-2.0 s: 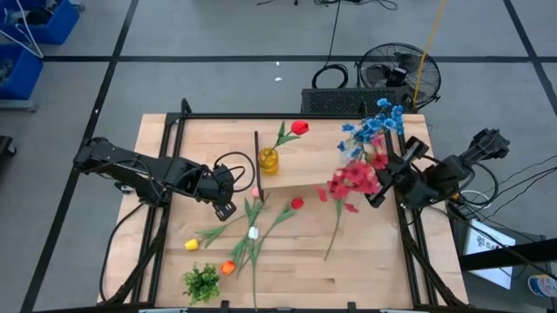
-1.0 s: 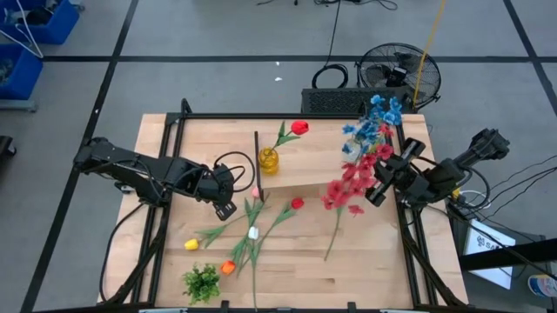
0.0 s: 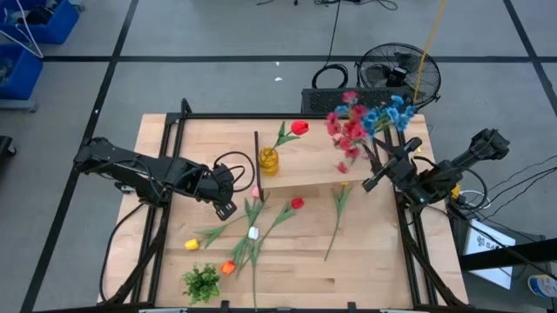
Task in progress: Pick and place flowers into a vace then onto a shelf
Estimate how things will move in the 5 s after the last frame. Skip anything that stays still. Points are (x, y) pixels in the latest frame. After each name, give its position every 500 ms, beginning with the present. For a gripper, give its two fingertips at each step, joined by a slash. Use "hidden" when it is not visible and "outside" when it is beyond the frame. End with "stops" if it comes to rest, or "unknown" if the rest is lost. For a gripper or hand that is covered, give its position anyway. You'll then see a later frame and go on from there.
robot's left gripper: (225, 191)/(230, 198) (225, 191)/(230, 198) (225, 190)/(230, 197) (225, 191)/(230, 198) (225, 192)/(230, 199) (225, 191)/(230, 199) (225, 191)/(230, 198) (225, 191)/(230, 199) (220, 208)/(226, 214) (229, 220)/(233, 228) (227, 218)/(232, 226)
robot's right gripper: (364, 144)/(370, 137) (365, 143)/(373, 137) (365, 145)/(372, 138) (368, 170)/(373, 161) (367, 164)/(373, 152) (340, 130)/(348, 121) (349, 124)/(358, 116) (355, 114)/(366, 105) (340, 209)/(341, 194) (327, 227)/(326, 216) (315, 237)/(314, 229)

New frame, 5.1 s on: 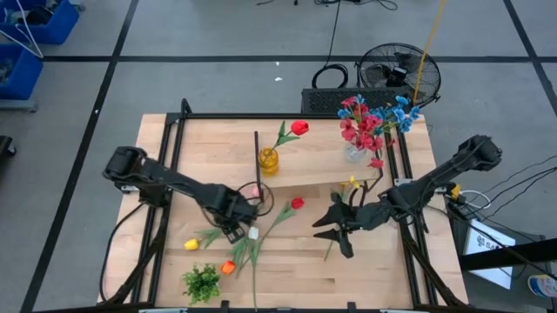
yellow tulip: (338, 212) (338, 212) (338, 212) (338, 212) (338, 212) (338, 212) (338, 212) (339, 211) (324, 220) (376, 177) (373, 185)
robot's left gripper: (222, 219)/(227, 227) (227, 218)/(232, 224) (229, 213)/(233, 219) (229, 211)/(234, 217) stops
robot's right gripper: (314, 236)/(313, 228) (310, 221)/(311, 213) (327, 228)/(332, 220) (331, 218)/(339, 214) (330, 220)/(337, 215) (339, 218)/(347, 214) (337, 205)/(345, 202) (340, 206)/(344, 205) (323, 220)/(323, 220) (361, 177)/(361, 177) (363, 177)/(363, 177)

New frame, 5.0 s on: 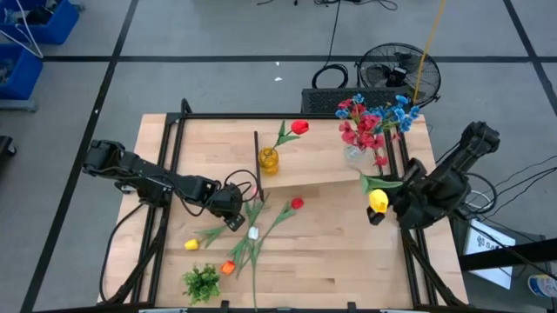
yellow tulip: (373, 185) (372, 180) (372, 169) (373, 154) (370, 148) (373, 147) (374, 146) (375, 148) (370, 150) stops
robot's right gripper: (363, 177)/(363, 177) (366, 171)/(366, 171) (371, 161)/(371, 161) (369, 147)/(369, 147) (367, 141)/(369, 139) (367, 139)/(376, 131) (366, 140)/(378, 130) (365, 146)/(375, 136) (366, 165)/(375, 153) (369, 175)/(377, 162) (364, 200)/(368, 185)

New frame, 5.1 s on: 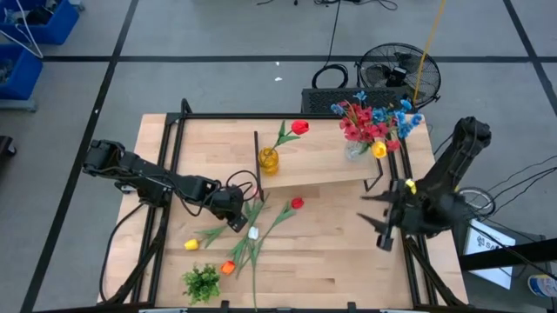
yellow tulip: (216, 231) (216, 231) (216, 231) (219, 221) (230, 218) (237, 218) (239, 218) (241, 218) (241, 218) (242, 223) (231, 215)
robot's left gripper: (236, 217)/(241, 222) (231, 221)/(238, 224) (230, 217)/(235, 223) (239, 226)/(239, 226) (248, 221)/(248, 221) (255, 224)/(255, 224) (258, 223)/(258, 223) (260, 223)/(260, 223) (260, 223)/(260, 223) (259, 218)/(261, 228) (243, 218)/(249, 225)
robot's right gripper: (358, 211)/(361, 196) (329, 229)/(330, 216) (317, 226)/(317, 215) (305, 224)/(304, 213) (289, 232)/(288, 221) (285, 230)/(284, 219) (284, 229)/(284, 218) (284, 224)/(284, 220) (284, 222)/(284, 222) (285, 221)/(285, 221) (280, 215)/(280, 215)

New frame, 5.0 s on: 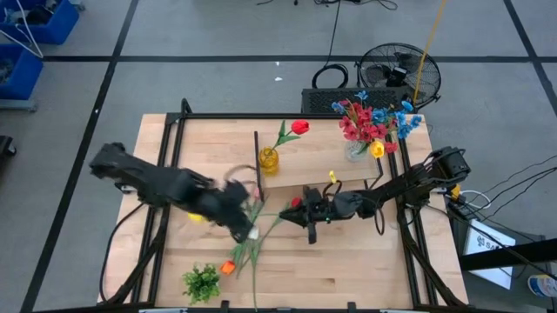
yellow tulip: (231, 215) (215, 208) (208, 209) (209, 213) (221, 207) (219, 207) (218, 208) (210, 199) (184, 178) (195, 153) (220, 143)
robot's left gripper: (243, 218)/(249, 225) (215, 185)/(219, 193) (198, 165)/(201, 176) (200, 162)/(203, 176) (183, 136)/(187, 153) (248, 181)/(252, 197) (254, 192)/(255, 210) (252, 192)/(252, 193) (220, 172)/(220, 172) (225, 140)/(225, 140) (242, 137)/(242, 137)
robot's right gripper: (280, 215)/(280, 215) (266, 198)/(266, 198) (264, 203)/(264, 203) (277, 196)/(277, 196) (288, 197)/(287, 197) (280, 191)/(280, 191) (278, 192)/(278, 192) (281, 204)/(279, 199) (267, 222)/(263, 213) (279, 241)/(277, 233) (286, 249)/(285, 240)

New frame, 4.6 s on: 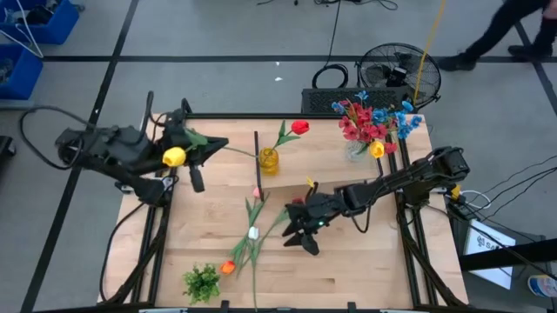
yellow tulip: (199, 148) (224, 142) (225, 135) (231, 136) (248, 147) (253, 153) (258, 157) stops
robot's left gripper: (229, 139)/(229, 139) (244, 135)/(244, 135) (246, 127)/(246, 127) (244, 126)/(245, 127) (261, 136)/(263, 143) (257, 143)/(259, 158) (229, 155)/(232, 169) (209, 189)/(217, 202) (238, 195)/(248, 202) (249, 202)/(258, 209) (250, 209)/(251, 210)

